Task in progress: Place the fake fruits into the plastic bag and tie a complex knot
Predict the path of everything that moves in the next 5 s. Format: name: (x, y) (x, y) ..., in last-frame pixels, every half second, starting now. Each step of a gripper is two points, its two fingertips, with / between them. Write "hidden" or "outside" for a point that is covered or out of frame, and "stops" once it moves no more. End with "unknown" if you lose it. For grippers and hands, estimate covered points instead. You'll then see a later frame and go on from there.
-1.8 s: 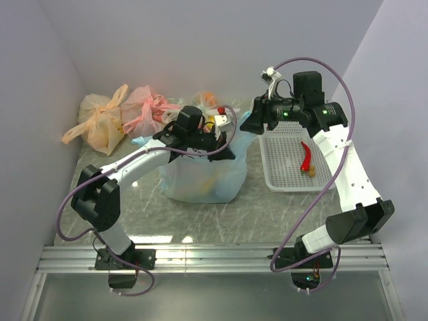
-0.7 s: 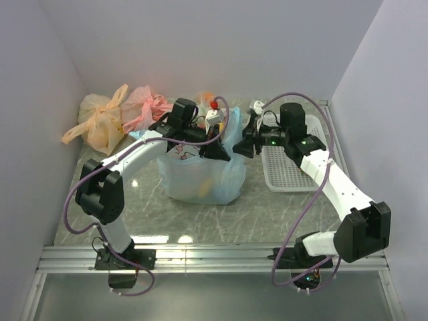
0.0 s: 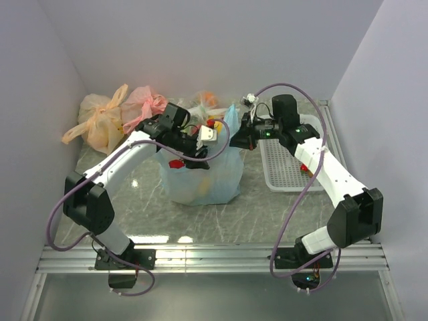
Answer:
light blue plastic bag: (202, 171) (203, 177) (204, 179) (204, 182) (203, 185) (203, 185) (203, 184) (203, 184) (203, 184) (203, 183) (202, 180)
robot's left gripper: (210, 156)/(209, 168) (210, 175)/(210, 175) (216, 170)/(216, 170) (219, 174)/(219, 174) (204, 179)/(206, 185) (179, 151)/(183, 168) (155, 160)/(164, 180) (162, 168)/(162, 168) (164, 168)/(164, 168) (165, 167)/(165, 167) (150, 141)/(162, 149)
robot's right gripper: (227, 143)/(227, 143) (224, 153)/(224, 153) (221, 154)/(229, 153) (213, 154)/(213, 154) (216, 165)/(216, 165) (217, 167)/(217, 167) (218, 166)/(218, 166) (215, 161)/(229, 149) (181, 148)/(188, 126) (169, 176)/(170, 167) (170, 177)/(170, 177)

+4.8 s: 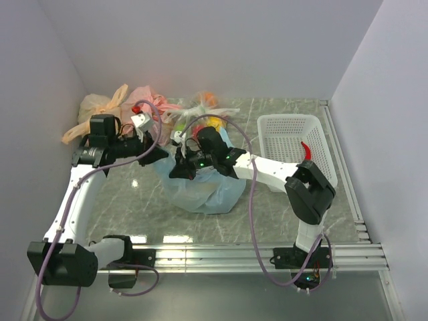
robot's left gripper: (166, 151)/(168, 154) (138, 148)/(155, 157) (161, 153)/(172, 159) (173, 164)/(173, 164) (175, 169)/(175, 169) (178, 169)/(178, 169) (178, 164)/(178, 164) (179, 174)/(179, 174) (168, 159)/(172, 173) (149, 152)/(164, 166) (171, 163)/(181, 174)
robot's right gripper: (169, 177)/(169, 177) (175, 166)/(175, 166) (172, 165)/(172, 165) (183, 174)/(186, 168) (186, 181)/(191, 167) (193, 178)/(195, 163) (182, 188)/(185, 168) (178, 179)/(181, 166) (180, 172)/(180, 172) stops

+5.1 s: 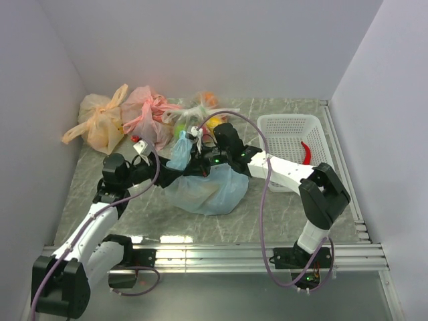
robot's left gripper: (174, 162)/(182, 171) (176, 163)/(183, 170) (180, 167)/(180, 167) (180, 167)/(180, 167) (181, 168)/(181, 168) (182, 167)/(182, 167) (197, 174)/(197, 174) (201, 178)/(201, 178) (206, 175)/(206, 175) (210, 176)/(210, 176) (184, 155)/(188, 161)
robot's right gripper: (183, 173)/(183, 173) (183, 173)/(183, 173) (189, 174)/(193, 162) (234, 144)/(246, 142) (236, 163)/(243, 162) (230, 164)/(236, 163) (211, 164)/(211, 164) (213, 179)/(214, 172) (209, 177)/(212, 165) (206, 176)/(208, 166) (212, 173)/(212, 173)

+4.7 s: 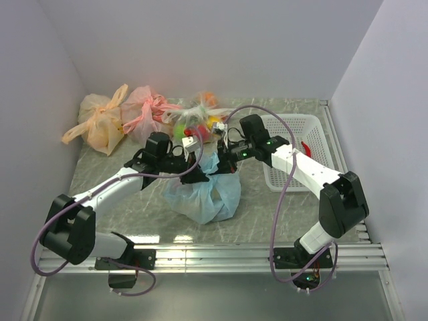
light blue plastic bag: (203, 191) (204, 191) (204, 191) (203, 189) (203, 189) (207, 184) (211, 183) (213, 183) (211, 185) (208, 186) (207, 186)
robot's left gripper: (208, 177)/(209, 178) (181, 145)/(188, 153) (193, 150)/(197, 152) (201, 152)/(201, 152) (220, 190)/(220, 190) (206, 177)/(206, 177) (206, 170)/(206, 170) (210, 176)/(210, 176) (216, 176)/(216, 176) (211, 166)/(211, 166) (208, 165)/(208, 165)
robot's right gripper: (209, 173)/(209, 173) (211, 172)/(211, 172) (212, 174)/(212, 174) (207, 167)/(207, 167) (206, 164)/(206, 164) (207, 164)/(207, 164) (203, 165)/(206, 166) (227, 163)/(232, 162) (206, 176)/(215, 178) (196, 168)/(200, 174) (215, 169)/(222, 166)

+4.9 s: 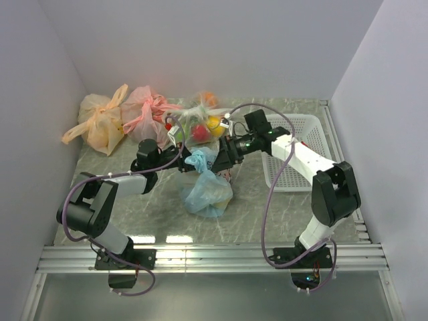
robot's left gripper: (208, 164)/(208, 164) (208, 168)/(208, 168) (210, 168)/(210, 168) (213, 168)/(213, 168) (213, 168)/(213, 168) (210, 176)/(210, 176) (211, 176)/(211, 176) (211, 176)/(211, 176) (211, 177)/(211, 177) (212, 177)/(212, 177) (213, 169)/(213, 169)
robot's right gripper: (211, 171)/(218, 168) (212, 160)/(215, 158) (198, 178)/(205, 175) (193, 175)/(201, 175) (189, 169)/(196, 168) (190, 167)/(196, 166) (199, 170)/(206, 167) (219, 170)/(223, 170) (213, 169)/(213, 169) (208, 165)/(208, 165) (204, 165)/(204, 166)

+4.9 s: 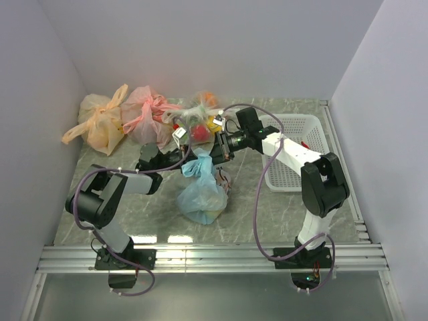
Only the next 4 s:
robot's left gripper: (213, 169)/(213, 169) (210, 172)/(210, 172) (208, 177)/(208, 177) (209, 173)/(209, 173) (205, 172)/(205, 172) (209, 174)/(209, 174) (215, 178)/(215, 178) stops
robot's right gripper: (204, 166)/(205, 166) (209, 162)/(215, 164) (203, 181)/(208, 182) (188, 163)/(194, 166) (200, 170)/(206, 170) (208, 170)/(210, 171) (201, 166)/(207, 167) (223, 164)/(229, 164) (215, 170)/(218, 171)

